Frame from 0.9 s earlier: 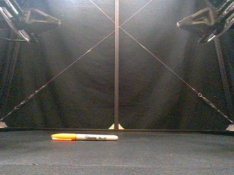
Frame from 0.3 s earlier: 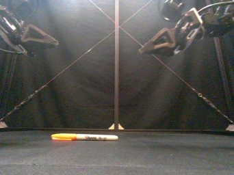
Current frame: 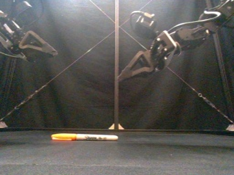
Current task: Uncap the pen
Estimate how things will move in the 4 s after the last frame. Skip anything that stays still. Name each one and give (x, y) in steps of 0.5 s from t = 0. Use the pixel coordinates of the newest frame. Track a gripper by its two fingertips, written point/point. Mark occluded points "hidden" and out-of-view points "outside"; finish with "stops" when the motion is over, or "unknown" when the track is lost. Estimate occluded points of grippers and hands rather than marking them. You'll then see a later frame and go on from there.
white marker pen body: (89, 137) (89, 137) (89, 137) (90, 137) (87, 83) (87, 70) (87, 70) (90, 68) (95, 66)
orange pen cap: (64, 137) (64, 137) (64, 137) (65, 137) (66, 79) (68, 65) (68, 64) (67, 63) (66, 62)
robot's left gripper: (53, 51)/(49, 45) (53, 62)/(42, 47) (52, 63)/(41, 49) (53, 63)/(42, 48) (56, 61)/(48, 45) (67, 65)/(61, 50) (68, 66)/(65, 53) (68, 63)/(66, 56) (62, 60)/(60, 52)
robot's right gripper: (121, 69)/(121, 69) (107, 95)/(108, 101) (103, 126)/(106, 128) (105, 129)/(106, 129) (102, 76)/(103, 79) (100, 65)/(101, 68) (100, 64)/(101, 68) (102, 63)/(103, 67) (116, 58)/(116, 62)

